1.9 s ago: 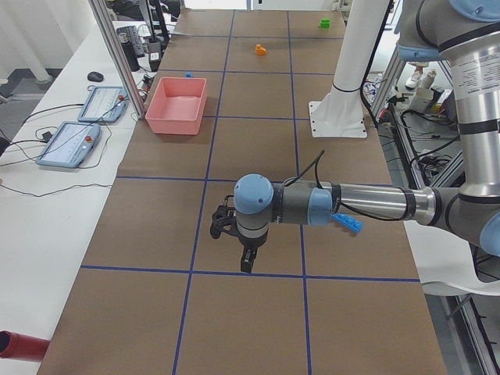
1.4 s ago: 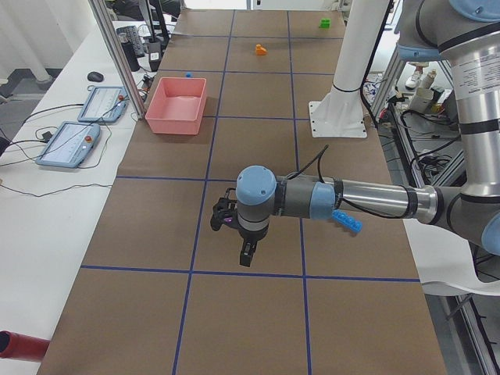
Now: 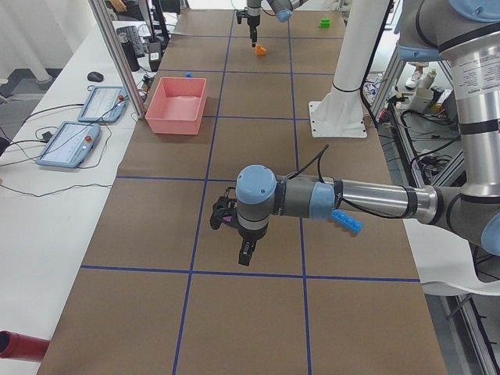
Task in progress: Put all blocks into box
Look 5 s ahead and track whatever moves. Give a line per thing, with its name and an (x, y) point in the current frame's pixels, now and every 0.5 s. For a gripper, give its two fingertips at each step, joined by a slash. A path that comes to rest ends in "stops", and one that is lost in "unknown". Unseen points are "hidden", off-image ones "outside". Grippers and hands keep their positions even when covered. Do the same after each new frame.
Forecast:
orange block: (260, 50) (260, 50) (260, 50) (252, 52) (245, 55) (237, 57) (212, 62) (194, 71) (191, 87) (188, 103) (187, 106)
robot's left gripper: (246, 260)/(255, 234) (246, 259)/(254, 233) (245, 258)/(254, 232) (245, 258)/(254, 232) (245, 258)/(254, 232) (245, 258)/(254, 232) (245, 258)/(254, 232) (245, 259)/(254, 232) (245, 259)/(254, 233) (245, 259)/(254, 233) (236, 253)/(247, 227)
robot's right gripper: (254, 47)/(253, 39) (256, 54)/(255, 48) (258, 55)/(257, 49) (258, 53)/(258, 50) (253, 54)/(253, 52) (234, 60)/(233, 57) (205, 66)/(205, 62) (185, 71)/(187, 67) (175, 82)/(177, 78) (179, 91)/(181, 87) (176, 89)/(181, 79)

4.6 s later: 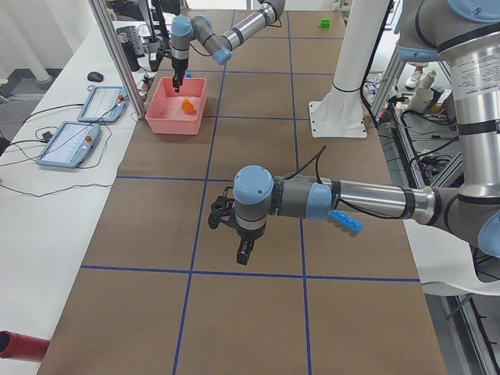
purple block: (237, 221) (237, 221) (237, 221) (237, 221) (237, 221) (237, 221) (235, 212) (233, 198) (230, 185) (208, 150) (185, 114)
robot's left gripper: (245, 259)/(254, 233) (232, 251)/(243, 226) (222, 238)/(232, 212) (230, 227)/(239, 203) (236, 224)/(243, 203) (238, 227)/(244, 206) (239, 227)/(244, 210) (240, 221)/(243, 214) (236, 192)/(238, 185) (215, 144)/(216, 138) (190, 110)/(190, 105)
robot's right gripper: (179, 92)/(181, 86) (175, 87)/(180, 77) (183, 68)/(187, 57) (206, 47)/(207, 39) (230, 27)/(229, 19) (246, 19)/(244, 11) (248, 19)/(246, 11) (248, 19)/(246, 11) (246, 20)/(244, 12) (237, 25)/(235, 18) (223, 30)/(222, 23)

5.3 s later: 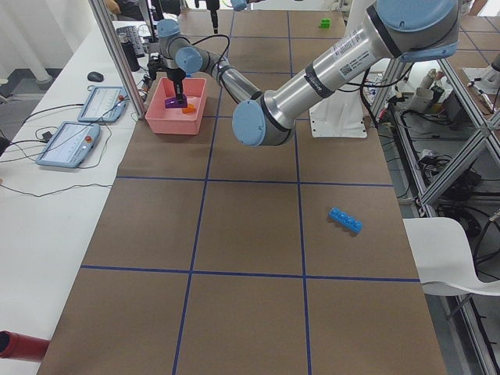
purple block: (176, 102) (186, 116) hidden hidden hidden hidden hidden hidden hidden hidden hidden
small blue block: hidden hidden hidden hidden hidden hidden hidden hidden hidden (173, 65) (173, 82)
robot's left gripper: (182, 104)/(182, 99) (184, 104)/(183, 96) (186, 99)/(185, 84) (190, 127)/(192, 110) (195, 140)/(198, 122) (195, 140)/(199, 122) (196, 140)/(199, 122) (196, 140)/(200, 123) (198, 146)/(202, 129) (216, 179)/(224, 160) (246, 205)/(254, 184)
robot's right gripper: (218, 34)/(216, 27) (214, 40)/(213, 34) (205, 46)/(205, 39) (193, 59)/(195, 52) (186, 75)/(189, 68) (186, 83)/(189, 74) (189, 85)/(191, 77) (185, 79)/(186, 76) (175, 67)/(177, 64) (169, 65)/(172, 62) (174, 77)/(180, 71)

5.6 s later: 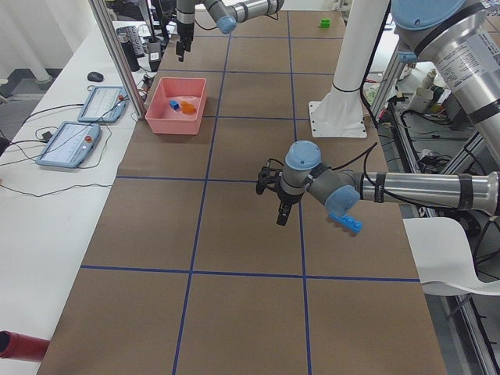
long blue block: (345, 220) (345, 220) (345, 220) (345, 220) (345, 220) (345, 220) (345, 220) (344, 216) (327, 196) (296, 165) (265, 134)
robot's left gripper: (279, 222)/(285, 199) (298, 219)/(304, 199) (321, 225)/(329, 207) (338, 221)/(346, 205) (344, 222)/(350, 211) (344, 221)/(350, 210) (343, 219)/(349, 210) (344, 218)/(347, 212) (332, 201)/(334, 196) (302, 169)/(303, 163) (266, 136)/(267, 129)
robot's right gripper: (182, 62)/(189, 53) (208, 44)/(211, 36) (235, 25)/(236, 16) (246, 17)/(247, 8) (247, 15)/(248, 7) (249, 16)/(250, 7) (251, 16)/(251, 7) (251, 16)/(251, 7) (251, 17)/(251, 8) (251, 16)/(251, 7) (255, 8)/(254, 0)

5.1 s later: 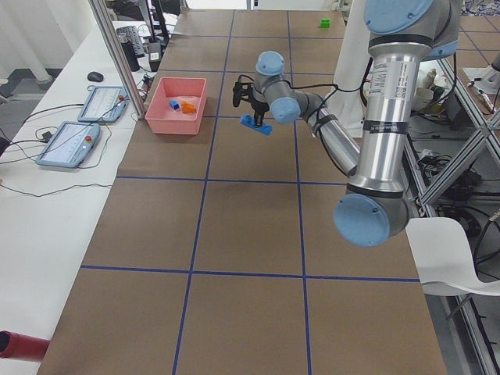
long blue block: (256, 125) (220, 99) (185, 75) (170, 80) (177, 98) (184, 117) stops
robot's left gripper: (255, 126)/(256, 120) (214, 96)/(214, 90) (186, 77)/(185, 71) (171, 82)/(170, 77) (178, 95)/(177, 91) (184, 100)/(182, 90) (188, 93)/(188, 79) (190, 118)/(197, 104) (175, 179)/(190, 162) (202, 271)/(218, 245) (218, 287)/(231, 258)
robot's right gripper: (257, 7)/outside (266, 4)/outside (273, 7)/outside (276, 8)/(274, 1) (276, 8)/(274, 1) (276, 8)/(274, 1) (280, 9)/(279, 2) (285, 11)/(284, 4) (292, 14)/(291, 8) (303, 13)/(303, 7) (315, 15)/(315, 9)

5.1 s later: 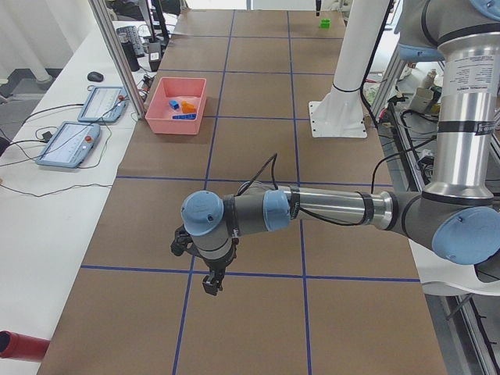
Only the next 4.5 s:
robot's left gripper: (219, 288)/(232, 258) (224, 287)/(236, 257) (224, 285)/(237, 256) (224, 285)/(237, 256) (228, 283)/(241, 254) (228, 281)/(242, 253) (228, 279)/(241, 250) (227, 278)/(241, 250) (228, 279)/(241, 251) (240, 287)/(251, 258)
robot's right gripper: (319, 16)/(318, 10) (325, 17)/(323, 11) (323, 18)/(322, 12) (325, 19)/(325, 14) (325, 21)/(326, 16) (323, 22)/(323, 18) (324, 23)/(324, 19) (325, 23)/(325, 21) (324, 23)/(324, 21) (319, 22)/(318, 20)

